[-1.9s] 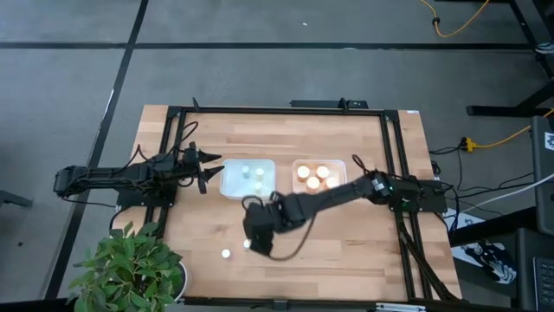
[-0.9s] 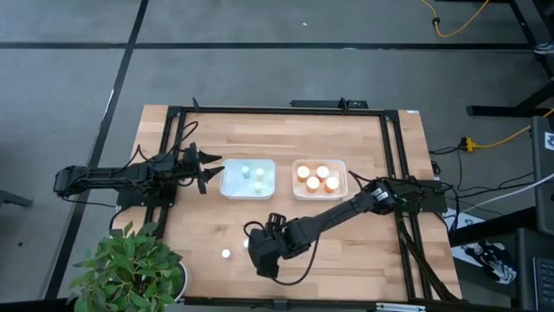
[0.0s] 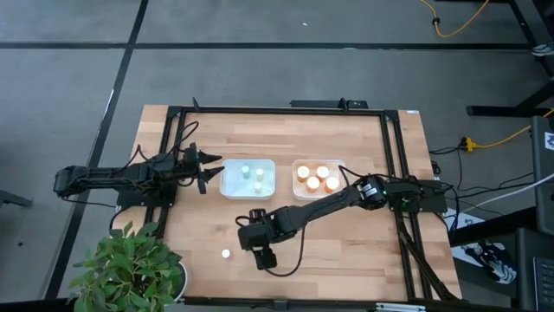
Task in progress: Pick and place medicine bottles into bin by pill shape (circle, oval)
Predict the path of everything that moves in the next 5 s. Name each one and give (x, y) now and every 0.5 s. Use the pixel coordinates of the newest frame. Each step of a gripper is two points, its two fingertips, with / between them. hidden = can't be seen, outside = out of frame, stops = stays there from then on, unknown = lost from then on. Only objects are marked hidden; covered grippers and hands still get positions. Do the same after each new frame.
robot's right gripper: (254, 252)/(252, 236) (249, 254)/(246, 237) (248, 252)/(245, 235) (248, 249)/(246, 237) (240, 236)/(240, 229) (235, 189)/(237, 182) (229, 184)/(231, 178) stops

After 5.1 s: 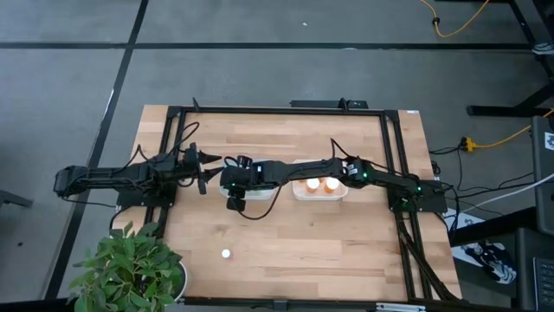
robot's right gripper: (228, 188)/(230, 180) (228, 186)/(231, 178) (238, 209)/(240, 202) (255, 253)/(254, 246) (250, 263)/(249, 247) (240, 256)/(238, 239) (234, 261)/(232, 245) (229, 262)/(226, 246) (227, 261)/(224, 245) (227, 261)/(224, 248) (226, 258)/(225, 251)

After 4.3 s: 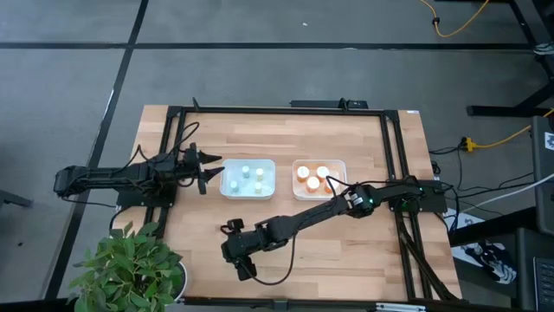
robot's right gripper: (227, 261)/(224, 248) (227, 259)/(225, 249) (224, 249)/(224, 243) (236, 203)/(237, 200) (238, 206)/(239, 204) (232, 247)/(231, 239) (223, 270)/(220, 253) (228, 265)/(225, 250) (231, 266)/(228, 250) (230, 260)/(229, 251) (231, 244)/(233, 238)

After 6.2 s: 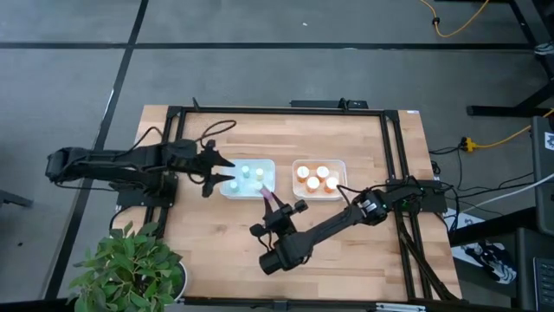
small pink bottle with white cap: (266, 192) (265, 199) (264, 222) (249, 254) (214, 273) (240, 255) (248, 228) (246, 212) stops
robot's left gripper: (234, 166)/(234, 176) (241, 167)/(240, 178) (241, 171)/(240, 182) (240, 179)/(239, 190) (239, 183)/(237, 194) (237, 177)/(237, 188) (241, 172)/(241, 183) (239, 193)/(236, 205) (240, 195)/(237, 206) (244, 199)/(240, 210) (246, 202)/(242, 214)
robot's right gripper: (266, 196)/(272, 193) (264, 199)/(270, 196) (264, 225)/(270, 222) (254, 260)/(258, 258) (211, 282)/(212, 274) (242, 263)/(243, 256) (249, 235)/(249, 229) (247, 217)/(247, 211) stops

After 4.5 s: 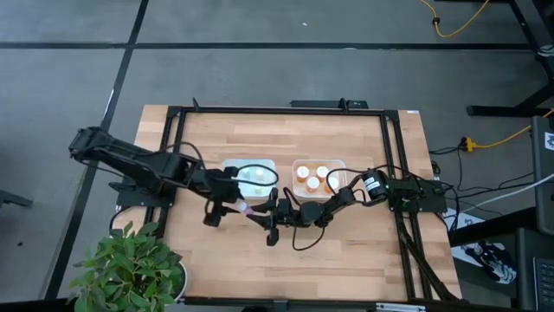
robot's left gripper: (244, 199)/(240, 210) (246, 202)/(242, 214) (246, 203)/(242, 213) (245, 206)/(242, 212) (245, 204)/(242, 211) (245, 191)/(244, 198) (244, 177)/(243, 183) (245, 180)/(245, 186) (247, 182)/(246, 188) (247, 180)/(246, 189) (250, 175)/(249, 186)
robot's right gripper: (247, 215)/(247, 209) (246, 216)/(246, 210) (246, 217)/(246, 211) (246, 217)/(246, 211) (245, 222)/(246, 210) (248, 237)/(248, 227) (250, 244)/(251, 232) stops

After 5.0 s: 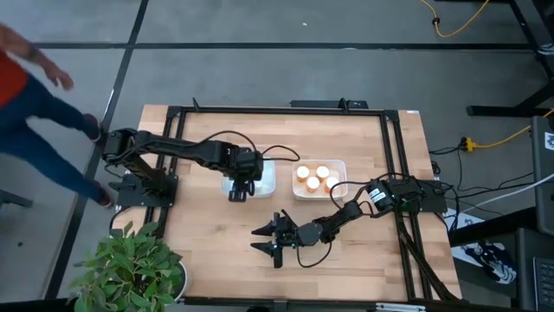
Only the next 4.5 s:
robot's left gripper: (250, 175)/(249, 186) (247, 179)/(246, 190) (225, 168)/(225, 179) (221, 168)/(221, 179) stops
robot's right gripper: (251, 245)/(251, 234) (251, 245)/(251, 234) (251, 246)/(251, 235) (251, 248)/(251, 236) (250, 246)/(249, 235) (256, 245)/(250, 235) (287, 220)/(283, 207) (333, 211)/(328, 198) (344, 205)/(340, 191) (353, 202)/(348, 188)

